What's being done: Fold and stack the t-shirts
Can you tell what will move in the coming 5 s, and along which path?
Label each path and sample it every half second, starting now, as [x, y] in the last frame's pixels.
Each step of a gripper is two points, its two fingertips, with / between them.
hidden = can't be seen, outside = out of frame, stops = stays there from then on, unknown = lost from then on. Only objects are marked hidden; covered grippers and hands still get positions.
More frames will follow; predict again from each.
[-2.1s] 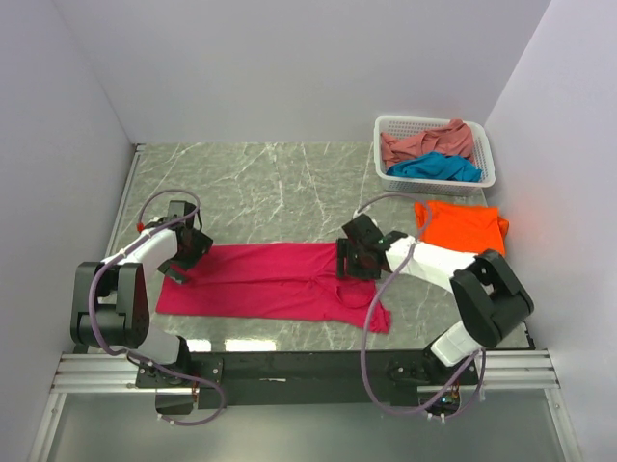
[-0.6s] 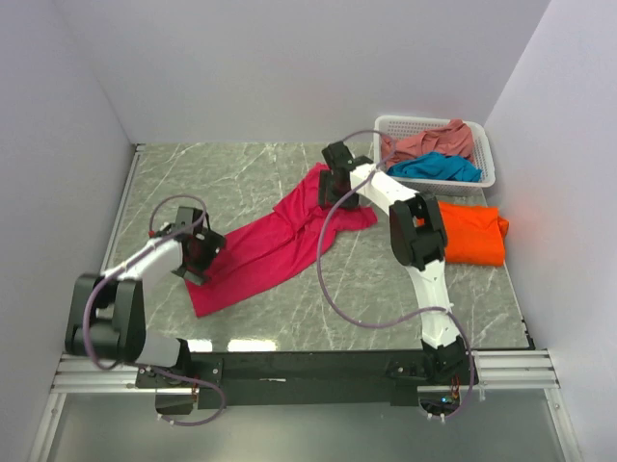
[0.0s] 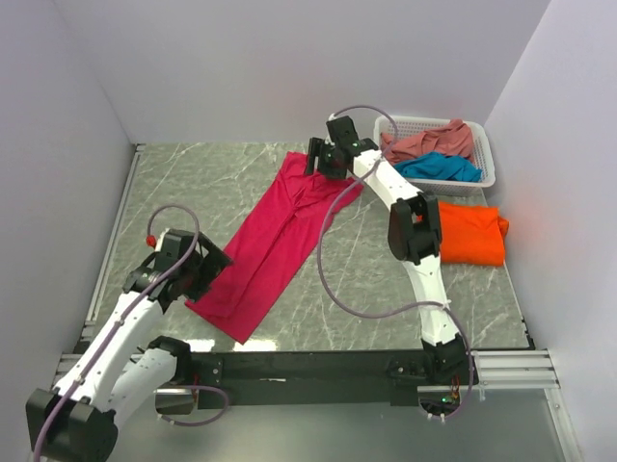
crimson t-shirt: [273, 244] [276, 244] [285, 249] [295, 254] [297, 255] [297, 255] [297, 255] [297, 255] [297, 258] [296, 263] [297, 255]
robot's left gripper: [210, 287]/[232, 262] [229, 306]/[257, 289] [266, 328]/[293, 315] [286, 316]/[315, 308] [235, 335]/[267, 325] [239, 343]/[257, 336] [248, 346]/[248, 346] [247, 347]/[247, 347] [247, 347]/[247, 347] [240, 353]/[240, 353] [245, 319]/[245, 319]
robot's right gripper: [305, 175]/[325, 178] [305, 186]/[327, 188] [296, 198]/[317, 197] [295, 177]/[318, 172] [328, 188]/[357, 189] [333, 261]/[362, 262] [323, 326]/[347, 322] [307, 360]/[327, 354] [318, 358]/[318, 358] [322, 369]/[322, 369] [327, 330]/[327, 330]

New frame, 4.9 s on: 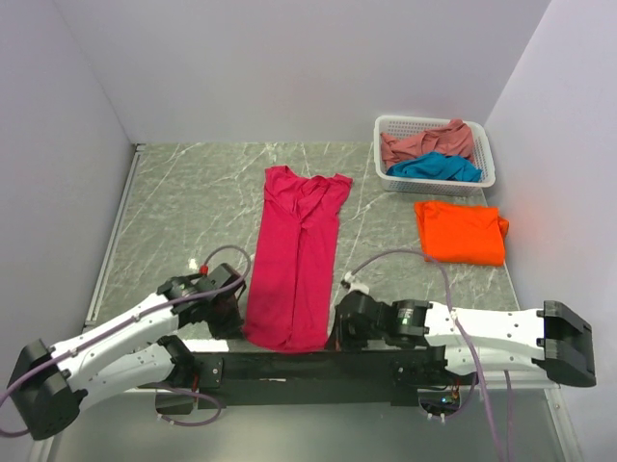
crimson t-shirt: [297, 259] [298, 238] [299, 231] [299, 231] [299, 231] [299, 231] [299, 231] [299, 231] [298, 238] [295, 251] [297, 231]
robot's left gripper: [243, 335]/[243, 335] [253, 256]/[253, 256] [260, 225]/[260, 225] [245, 223]/[272, 212] [231, 268]/[260, 254] [219, 280]/[247, 263] [225, 277]/[253, 260] [247, 282]/[261, 274] [260, 276]/[260, 276] [250, 298]/[250, 298] [253, 235]/[253, 235]
robot's right gripper: [326, 346]/[326, 346] [332, 266]/[332, 266] [336, 238]/[336, 238] [328, 225]/[342, 226] [311, 250]/[330, 249] [269, 237]/[289, 234] [292, 207]/[314, 207] [331, 282]/[346, 285] [321, 290]/[328, 292] [323, 309]/[323, 309] [337, 257]/[337, 257]

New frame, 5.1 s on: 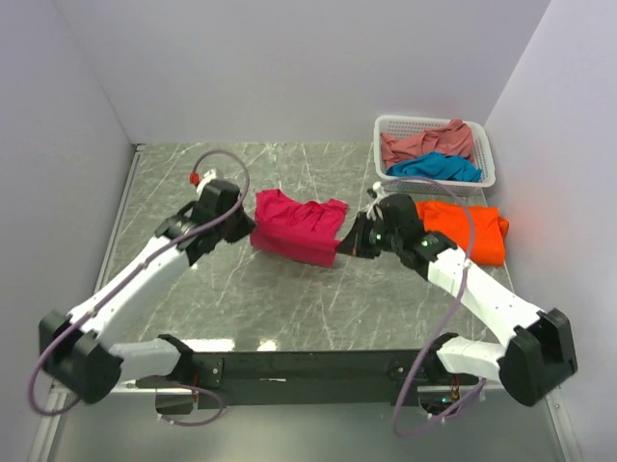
crimson t-shirt: [297, 227] [295, 217] [292, 217] [291, 215] [287, 216] [292, 221] [358, 225] [429, 222] [442, 222] [453, 223] [460, 223]
robot's left gripper: [254, 225]/[254, 225] [262, 179]/[262, 179] [242, 196]/[269, 183] [232, 223]/[260, 209] [228, 226]/[255, 211] [216, 225]/[242, 207] [213, 223]/[238, 205] [202, 223]/[227, 204] [198, 225]/[222, 205] stops
robot's right gripper: [337, 249]/[337, 249] [339, 202]/[341, 203] [330, 212]/[351, 219] [313, 211]/[336, 218] [309, 219]/[309, 219] [312, 210]/[312, 210] [383, 220]/[383, 220] [446, 210]/[446, 210] [461, 204]/[461, 204] [477, 212]/[477, 212] [495, 216]/[495, 216]

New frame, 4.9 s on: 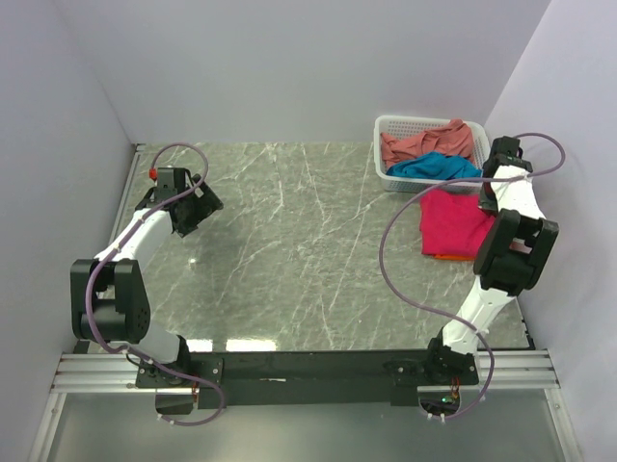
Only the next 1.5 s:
robot's left gripper: [197, 226]/[221, 206] [196, 226]/[220, 206] [193, 217]/[216, 197] [178, 227]/[199, 201]
robot's right gripper: [494, 217]/[494, 217] [482, 212]/[507, 220] [467, 191]/[494, 209] [424, 227]/[446, 241]

